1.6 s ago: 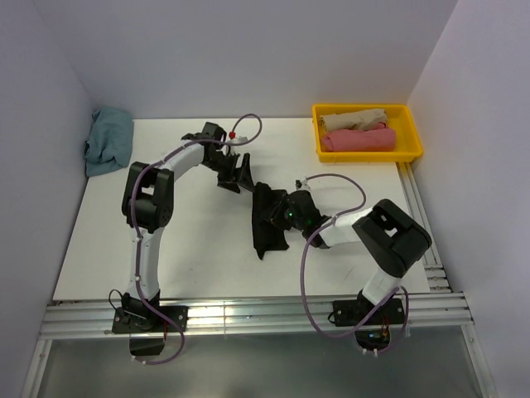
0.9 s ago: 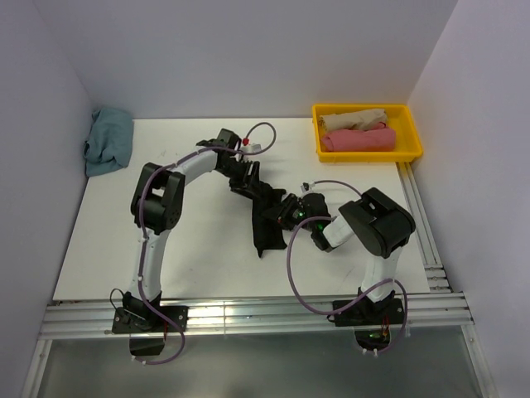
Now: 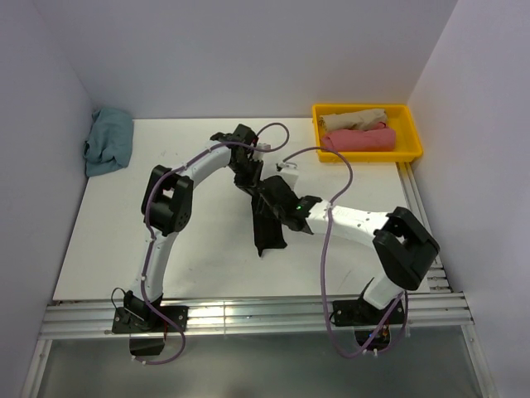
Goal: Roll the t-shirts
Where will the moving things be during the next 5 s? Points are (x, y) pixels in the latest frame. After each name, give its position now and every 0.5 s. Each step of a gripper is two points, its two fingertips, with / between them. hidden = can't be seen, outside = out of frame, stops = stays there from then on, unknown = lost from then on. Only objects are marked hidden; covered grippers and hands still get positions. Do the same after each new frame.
robot's left gripper: (257, 198)/(258, 198) (257, 198)/(258, 198) (251, 194)/(267, 197) (253, 193)/(268, 193) (257, 195)/(270, 194) (263, 197)/(271, 197) (265, 196)/(265, 196) stops
robot's right gripper: (260, 204)/(272, 206) (253, 215)/(265, 214) (259, 216)/(265, 217) (266, 214)/(270, 216) (268, 214)/(270, 216) (268, 214)/(270, 216) (267, 209)/(277, 214) (266, 206)/(282, 208) (259, 205)/(278, 206) (257, 209)/(276, 208) (258, 212)/(278, 213)

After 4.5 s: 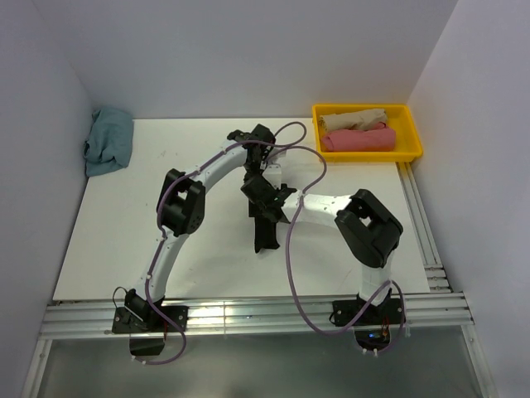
black t-shirt: (266, 217) (266, 219) (265, 220) (265, 220) (265, 220) (267, 219) (276, 209) (309, 160) (323, 149) (338, 137) (351, 128)
robot's left gripper: (264, 199)/(264, 199) (266, 201)/(266, 201) (267, 201)/(268, 201) (257, 196)/(273, 203) (249, 188)/(267, 194) (228, 155)/(245, 155) (213, 132)/(229, 132) (204, 142)/(220, 143) (204, 148)/(219, 149) (201, 148)/(216, 151) (203, 153)/(217, 155)
robot's right gripper: (258, 209)/(277, 208) (259, 213)/(279, 214) (263, 213)/(270, 213) (263, 213)/(269, 214) (263, 213)/(269, 213) (263, 213)/(269, 213) (273, 206)/(279, 208) (319, 144)/(323, 148) (358, 118)/(361, 124) stops

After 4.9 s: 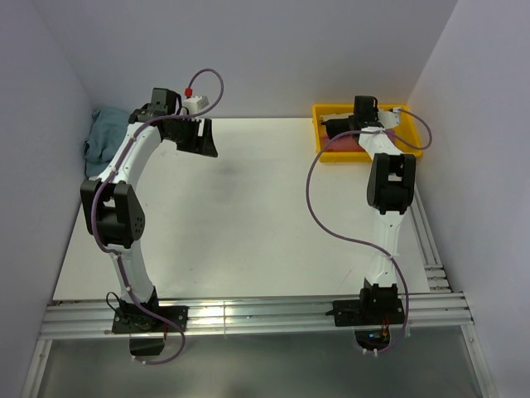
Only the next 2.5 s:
robot's right gripper: (356, 120)/(358, 126) (355, 116)/(357, 129) (355, 116)/(357, 131) (358, 109)/(360, 128) (358, 117)/(360, 137) (359, 124)/(363, 147)

